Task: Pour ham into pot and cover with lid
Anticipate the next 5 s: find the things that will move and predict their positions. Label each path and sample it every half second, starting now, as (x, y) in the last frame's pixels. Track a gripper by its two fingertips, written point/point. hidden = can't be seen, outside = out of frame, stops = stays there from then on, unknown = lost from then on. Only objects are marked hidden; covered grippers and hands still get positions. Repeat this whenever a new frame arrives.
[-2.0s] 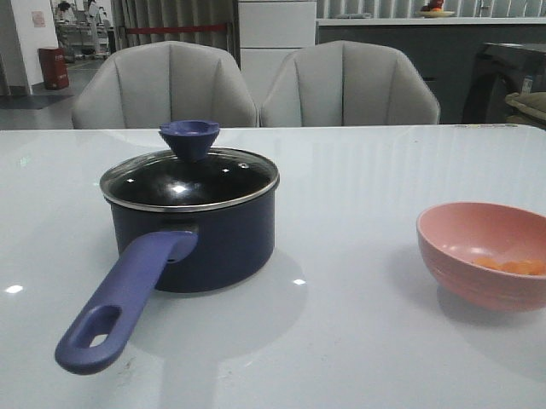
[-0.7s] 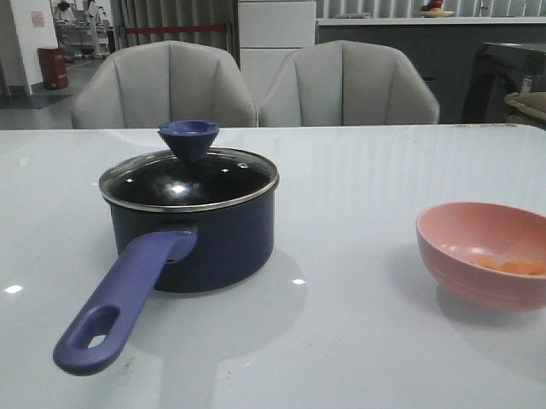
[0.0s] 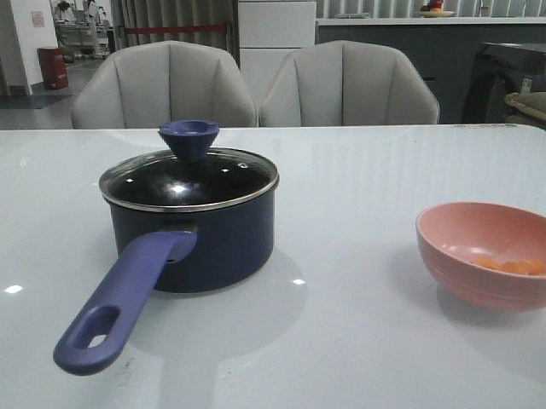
glass lid with blue knob: (189, 171) (189, 171) (189, 171) (189, 171) (189, 171) (189, 171) (189, 171) (189, 171) (189, 171) (190, 163) (190, 155)
left gripper: outside outside outside outside (28, 45)/(122, 45) (91, 91)/(178, 94) (146, 124)/(226, 130) (154, 151)/(233, 159) (162, 150)/(228, 157) (163, 142)/(229, 148) (164, 134)/(230, 140)

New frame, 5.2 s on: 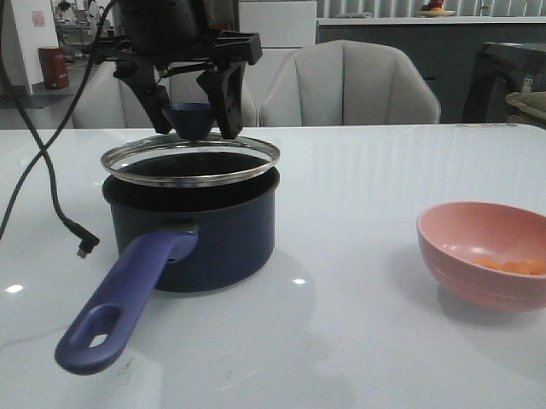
glass lid with blue knob: (190, 152) (143, 141) (38, 136) (28, 203) (17, 269) (23, 261) stops
left gripper: (165, 131)/(230, 136) (115, 118)/(180, 125) (0, 109)/(66, 114) (0, 179)/(33, 186) (0, 249)/(0, 257) (0, 243)/(4, 251) (0, 251)/(3, 259) outside outside outside outside

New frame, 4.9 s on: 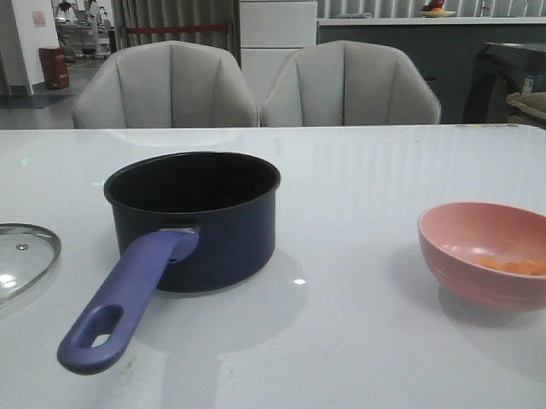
pink bowl: (488, 256) (488, 256) (488, 256) (488, 256) (488, 256) (482, 250) (472, 241) (360, 142) (258, 59) (214, 57) (176, 37)
orange ham slices: (509, 268) (509, 268) (509, 268) (509, 268) (509, 268) (499, 263) (482, 255) (364, 173) (260, 105) (225, 104) (191, 104)
right gripper: outside outside outside outside (540, 233)/(544, 247) (532, 236)/(544, 249) (519, 242)/(541, 253) (405, 139)/(428, 148) (299, 54)/(323, 61) (242, 61)/(265, 66) (200, 58)/(222, 63)

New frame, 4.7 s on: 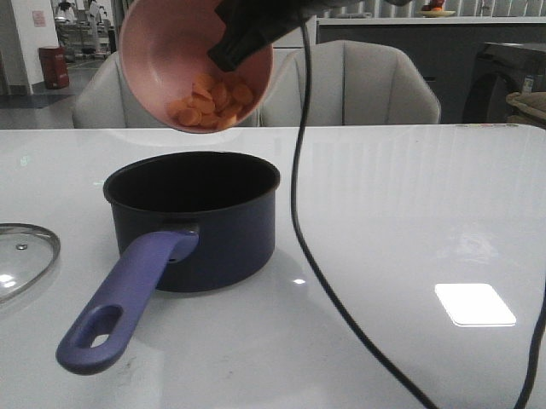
pink bowl: (196, 56) (162, 24) (209, 19) (278, 13) (425, 12) (510, 82) (492, 204) (481, 249) stops
orange ham slices: (211, 104) (177, 104) hidden hidden hidden hidden hidden hidden hidden hidden hidden
right gripper: (220, 64)/(242, 68) (188, 55)/(209, 60) outside outside outside outside (523, 238)/(544, 251) (512, 197)/(544, 212) (489, 125)/(544, 145) outside outside

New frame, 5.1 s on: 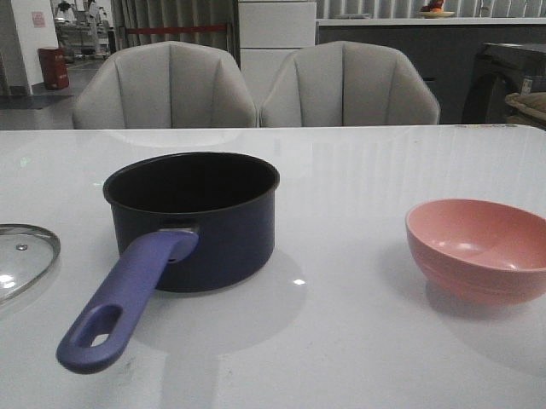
glass lid with blue knob: (24, 260) (24, 260) (24, 260) (24, 260) (24, 260) (24, 260) (24, 260) (24, 260) (25, 260) (26, 237) (28, 209)
left gripper: outside outside outside outside outside outside (0, 216)/(3, 223) (0, 242)/(5, 251) (0, 245)/(4, 253) (0, 221)/(5, 229) (0, 192)/(8, 201)

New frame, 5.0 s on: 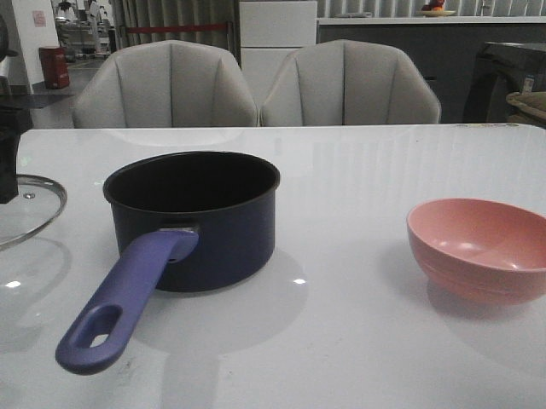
glass lid with blue knob: (27, 210) (68, 167) (109, 124) (153, 133) (160, 152) (178, 152) (186, 157) (188, 163) (189, 169) stops
left gripper: (0, 193)/(8, 201) (36, 149)/(72, 156) (73, 105)/(137, 112) (119, 111)/(182, 121) (129, 127)/(191, 140) (147, 131)/(208, 143) (155, 137)/(215, 149) (160, 141)/(221, 152) (161, 139)/(227, 150) (135, 84)/(205, 89) (77, 30)/(150, 32)

